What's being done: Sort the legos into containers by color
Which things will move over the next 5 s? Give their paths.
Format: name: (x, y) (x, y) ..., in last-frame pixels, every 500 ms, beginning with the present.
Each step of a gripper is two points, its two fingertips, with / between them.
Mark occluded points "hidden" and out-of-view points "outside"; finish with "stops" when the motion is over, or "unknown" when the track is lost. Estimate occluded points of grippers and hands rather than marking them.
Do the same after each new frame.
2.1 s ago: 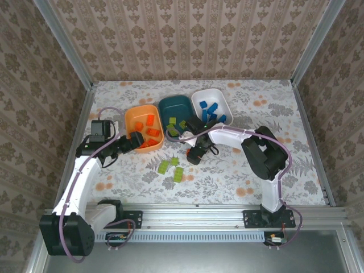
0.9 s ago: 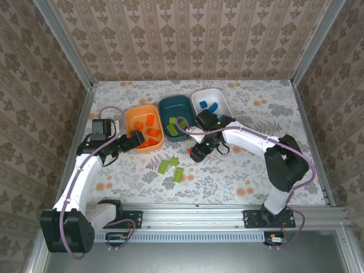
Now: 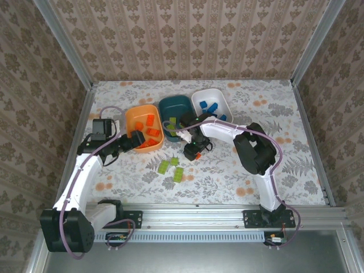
long orange lego brick: (195, 154) (189, 145) (183, 137) (169, 130) (147, 128) (146, 128) (146, 129) (141, 133) hidden hidden hidden
robot's left gripper: (125, 146)/(142, 139) (125, 147)/(142, 139) (126, 146)/(142, 139) (125, 146)/(142, 138) (125, 146)/(141, 138) (125, 146)/(141, 138) (125, 146)/(142, 139) (125, 146)/(142, 139) (136, 145)/(154, 145) (154, 161)/(170, 169) (156, 162)/(169, 168)
robot's right gripper: (191, 157)/(199, 149) (194, 156)/(199, 151) (193, 148)/(198, 146) (168, 123)/(173, 123) (143, 124)/(148, 125) (144, 126)/(148, 127) (143, 125)/(148, 126) (143, 125)/(150, 127) (157, 117)/(165, 119) (192, 124)/(200, 126) (193, 126)/(202, 128)

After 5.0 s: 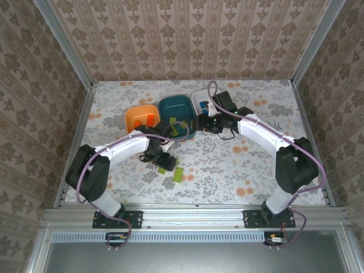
long green lego brick: (163, 167) (163, 167) (163, 167) (163, 167) hidden (167, 129) hidden (179, 122) stops
robot's left gripper: (156, 162)/(169, 168) (157, 166)/(169, 171) (157, 169)/(166, 173) (159, 170)/(164, 172) (160, 164)/(165, 166) (163, 135)/(168, 135) (173, 121)/(178, 121) (173, 122)/(180, 122) (165, 117)/(175, 117) (144, 128)/(157, 127) (138, 131)/(151, 129)
robot's right gripper: (193, 126)/(202, 128) (194, 127)/(202, 128) (195, 126)/(203, 128) (195, 126)/(203, 128) (198, 126)/(206, 128) (203, 131)/(211, 133) (209, 138)/(218, 140) (212, 144)/(222, 145) (206, 150)/(215, 150) (175, 172)/(188, 165) (178, 182)/(192, 172)

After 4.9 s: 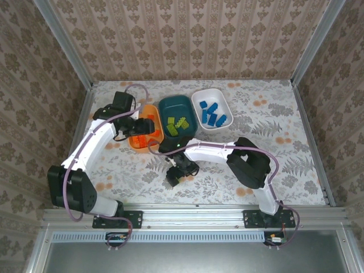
long green lego brick: (179, 175) (179, 174) (182, 170) (195, 165) (215, 138) (201, 111) (181, 110) (176, 115) (177, 118) stops
robot's left gripper: (139, 131)/(152, 130) (138, 132)/(150, 130) (137, 133)/(150, 131) (137, 133)/(150, 130) (140, 132)/(153, 129) (140, 132)/(152, 128) (137, 133)/(150, 128) (133, 140)/(145, 135) (132, 141)/(144, 135) (131, 139)/(143, 132) (130, 139)/(142, 132)
robot's right gripper: (176, 183)/(190, 173) (187, 174)/(200, 167) (181, 171)/(192, 165) (190, 167)/(195, 165) (214, 141)/(220, 141) (196, 103)/(200, 106) (176, 105)/(180, 108) (172, 112)/(176, 115) (172, 115)/(177, 118) stops

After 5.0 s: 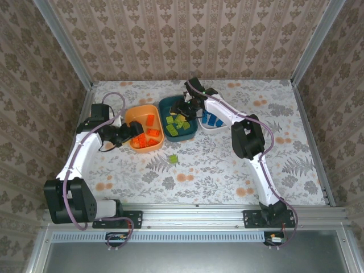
small green lego brick: (173, 159) (173, 159) (173, 159) (173, 159) (173, 159) (174, 160) (175, 160) (205, 152) (206, 123) (187, 102) (177, 105)
robot's left gripper: (130, 139)/(142, 132) (130, 138)/(142, 131) (131, 138)/(143, 131) (132, 138)/(145, 132) (125, 139)/(139, 132) (124, 141)/(138, 134) (124, 141)/(138, 133) (126, 140)/(140, 132) (134, 134)/(146, 125) (130, 137)/(142, 123) (125, 145)/(137, 129)
robot's right gripper: (172, 114)/(178, 118) (176, 109)/(183, 112) (188, 133)/(198, 135) (173, 156)/(185, 153) (169, 160)/(181, 155) (171, 160)/(178, 157) (173, 159)/(179, 157) (202, 154)/(208, 155) (213, 122)/(218, 125) (181, 99)/(185, 103) (177, 100)/(181, 104)

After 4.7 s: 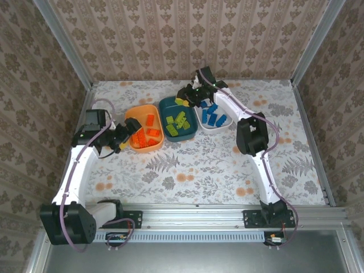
small green lego brick: (179, 101) (176, 108) (175, 110) (175, 110) (175, 110) (175, 110) (175, 110) (177, 109) stops
robot's left gripper: (128, 142)/(140, 128) (124, 147)/(136, 131) (120, 147)/(132, 131) (112, 138)/(124, 123) (114, 135)/(130, 123) (103, 138)/(122, 129) (100, 135)/(120, 129) (106, 129)/(125, 127) (109, 127)/(129, 127) stops
robot's right gripper: (177, 98)/(181, 102) (176, 100)/(181, 104) (176, 98)/(182, 104) (196, 83)/(206, 89) (253, 100)/(266, 106) (254, 115)/(267, 119) (239, 133)/(254, 133) (241, 127)/(260, 127) stops

